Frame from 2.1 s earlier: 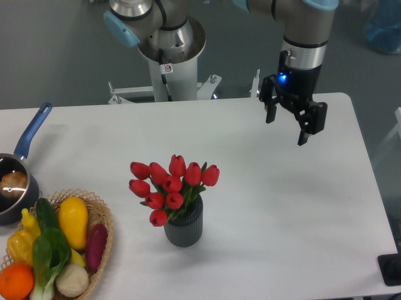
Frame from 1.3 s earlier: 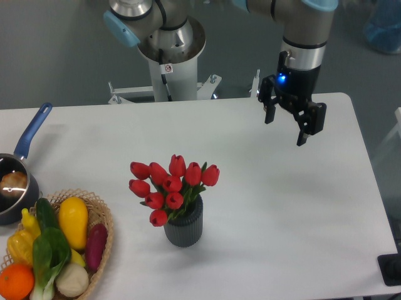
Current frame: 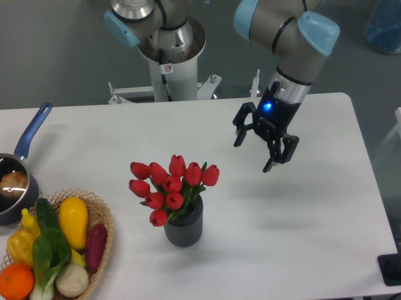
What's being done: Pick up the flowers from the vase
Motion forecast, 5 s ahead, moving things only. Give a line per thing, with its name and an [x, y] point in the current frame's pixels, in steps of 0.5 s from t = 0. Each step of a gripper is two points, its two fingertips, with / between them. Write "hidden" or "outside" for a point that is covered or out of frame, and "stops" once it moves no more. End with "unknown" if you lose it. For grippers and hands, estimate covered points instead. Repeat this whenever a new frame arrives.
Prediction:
gripper: [263, 171]/[237, 148] [243, 184]/[218, 159] [223, 191]/[196, 164] [205, 197]/[179, 168] [199, 204]/[175, 174] [194, 209]/[171, 179] [185, 212]/[163, 181] [184, 214]/[162, 182] [184, 213]/[161, 181] [182, 213]/[161, 183] [180, 212]/[162, 186]

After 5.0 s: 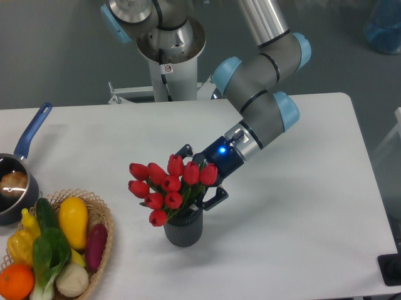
red tulip bouquet: [173, 192] [172, 190] [172, 190] [175, 187] [178, 184] [182, 177] [185, 168] [186, 160] [190, 154] [208, 142] [224, 131]
gripper: [180, 212]/[162, 186] [178, 210]/[163, 190] [177, 209]/[164, 191] [180, 209]/[166, 191] [182, 206]/[168, 188] [185, 200]/[169, 182] [186, 192]/[170, 174] [183, 185]/[166, 166] [186, 181]/[169, 161] [204, 172]/[184, 151] [215, 162]/[195, 142]

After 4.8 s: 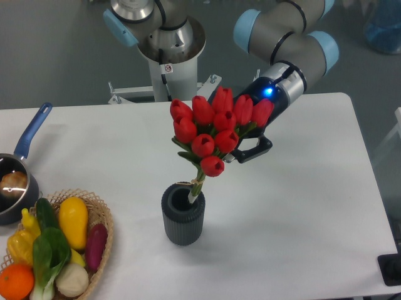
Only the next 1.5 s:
red tulip bouquet: [219, 136] [230, 126] [242, 118] [250, 117]
gripper: [212, 165]/[193, 145] [220, 158]/[199, 137] [233, 151]/[211, 130] [241, 150]/[219, 130]

